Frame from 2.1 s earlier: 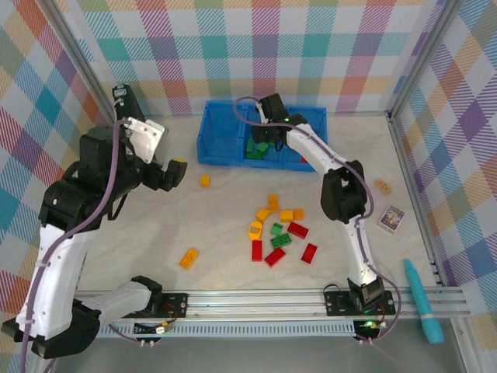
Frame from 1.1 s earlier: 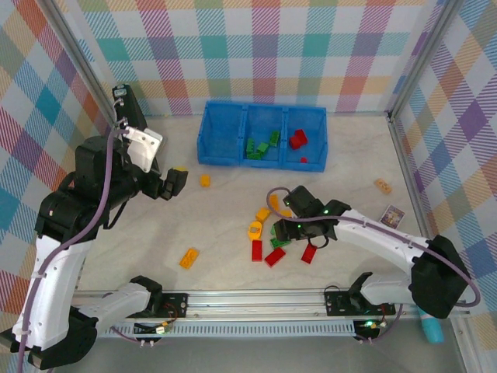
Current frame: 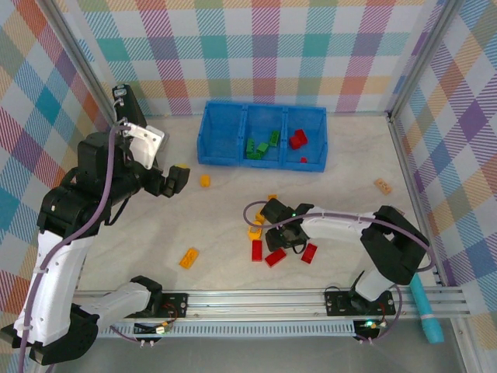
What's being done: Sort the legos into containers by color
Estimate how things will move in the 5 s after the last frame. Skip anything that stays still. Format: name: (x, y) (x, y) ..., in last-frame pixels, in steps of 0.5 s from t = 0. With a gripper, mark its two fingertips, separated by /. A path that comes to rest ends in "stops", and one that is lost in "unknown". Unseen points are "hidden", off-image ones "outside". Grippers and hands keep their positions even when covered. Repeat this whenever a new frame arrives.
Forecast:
long red lego brick: hidden hidden hidden (298, 225) (298, 225) (298, 225) (298, 225) (298, 225) (304, 222) (308, 221) (308, 221)
robot's right gripper: (274, 244)/(291, 239) (278, 240)/(286, 238) (262, 172)/(269, 169) (250, 150)/(256, 147) (254, 144)/(267, 137) (260, 146)/(275, 140) (276, 211)/(292, 214) (270, 221)/(288, 227) (268, 225)/(283, 229) (276, 226)/(284, 227) (262, 157)/(271, 155)

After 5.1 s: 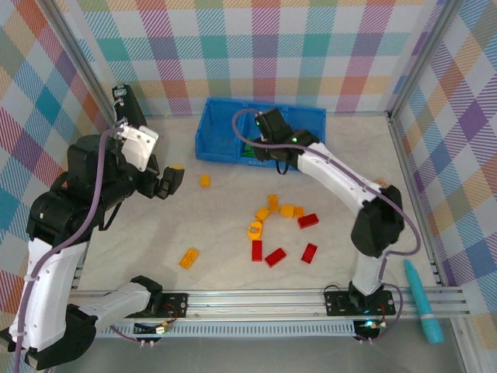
small yellow lego brick: (205, 180) (205, 180) (205, 180) (205, 180) hidden (205, 180) hidden hidden hidden hidden (221, 141)
robot's left gripper: (143, 148)/(178, 166) (144, 173)/(178, 185) (165, 182)/(195, 185) (182, 183)/(207, 186) (193, 181)/(214, 185) (194, 175)/(211, 177) (202, 180)/(209, 181) (201, 171)/(209, 171) (212, 133)/(220, 131) (226, 134)/(237, 129) (196, 151)/(211, 150)
robot's right gripper: (261, 147)/(269, 145) (259, 144)/(268, 142) (265, 157)/(279, 155) (259, 135)/(276, 132) (285, 151)/(307, 140) (312, 190)/(338, 171) (321, 190)/(348, 166) (323, 192)/(350, 166) (315, 192)/(341, 168) (312, 185)/(338, 163) (304, 189)/(329, 170)

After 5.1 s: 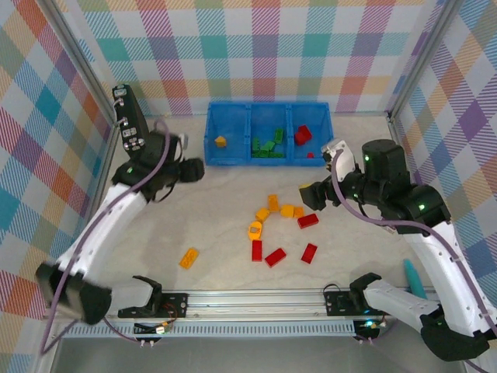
robot's left gripper: (183, 168)/(199, 167) (170, 222)/(191, 218) (163, 248)/(182, 238) (178, 252)/(198, 244) (180, 255)/(201, 249) (179, 258)/(200, 254) (186, 260)/(201, 257) (193, 256)/(202, 255) (223, 197)/(232, 196) (231, 138)/(238, 136) (227, 134)/(240, 131)
robot's right gripper: (302, 187)/(326, 167) (290, 181)/(313, 163) (285, 181)/(307, 164) (284, 182)/(305, 166) (283, 182)/(305, 167) (283, 182)/(305, 167) (283, 182)/(304, 167) (284, 182)/(305, 166) (290, 191)/(312, 176) (293, 199)/(316, 186) (293, 201)/(316, 188)

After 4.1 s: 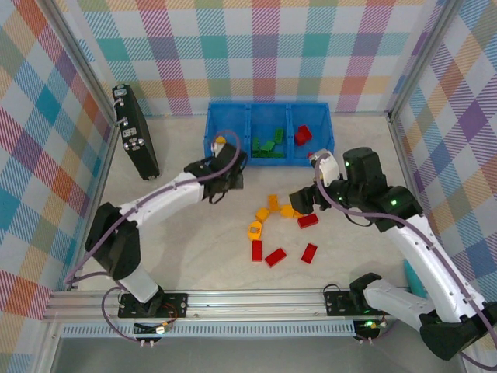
rounded yellow lego piece: (255, 230) (255, 230) (255, 230) (255, 230) (255, 230) (255, 230) (251, 219) hidden hidden (235, 152) hidden
robot's left gripper: (225, 177)/(234, 176) (232, 134)/(239, 133) (227, 133)/(240, 131) (232, 162)/(248, 165) (245, 218)/(261, 224) (247, 226)/(263, 232) (247, 226)/(257, 229) (227, 146)/(238, 146) (224, 132)/(234, 131) (221, 140)/(234, 137) (238, 156)/(253, 161)

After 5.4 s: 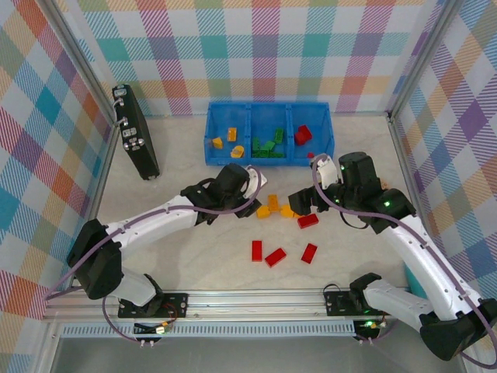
square yellow lego brick: (262, 211) (262, 211) (262, 211) hidden hidden hidden hidden hidden hidden (228, 146) (228, 146)
robot's left gripper: (244, 187)/(256, 201) (256, 203)/(264, 219) (261, 204)/(269, 220) (262, 212)/(267, 222) (255, 206)/(259, 213) (221, 142)/(229, 146) (219, 133)/(227, 133) (221, 139)/(233, 138) (239, 157)/(253, 157) (260, 192)/(274, 191) (264, 202)/(278, 200)

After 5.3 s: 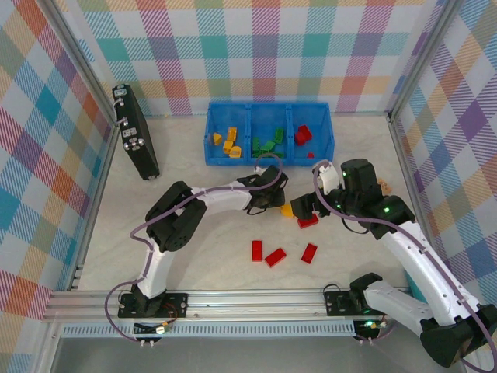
square yellow lego brick: (287, 211) (287, 211) (287, 211) (287, 211) (287, 211) (287, 211) (287, 211) hidden hidden hidden (269, 209)
robot's left gripper: (269, 199)/(279, 198) (266, 198)/(271, 198) (224, 142)/(230, 141) (221, 136)/(226, 135) (217, 143)/(229, 139) (230, 148)/(246, 151) (261, 193)/(268, 210) (283, 201)/(286, 219) (291, 197)/(293, 214) (287, 203)/(289, 218) (283, 207)/(285, 215)
robot's right gripper: (292, 203)/(314, 191) (292, 202)/(315, 190) (293, 202)/(315, 191) (294, 200)/(318, 189) (295, 199)/(318, 187) (295, 199)/(318, 187) (296, 199)/(319, 186) (302, 193)/(325, 181) (307, 186)/(331, 178) stops

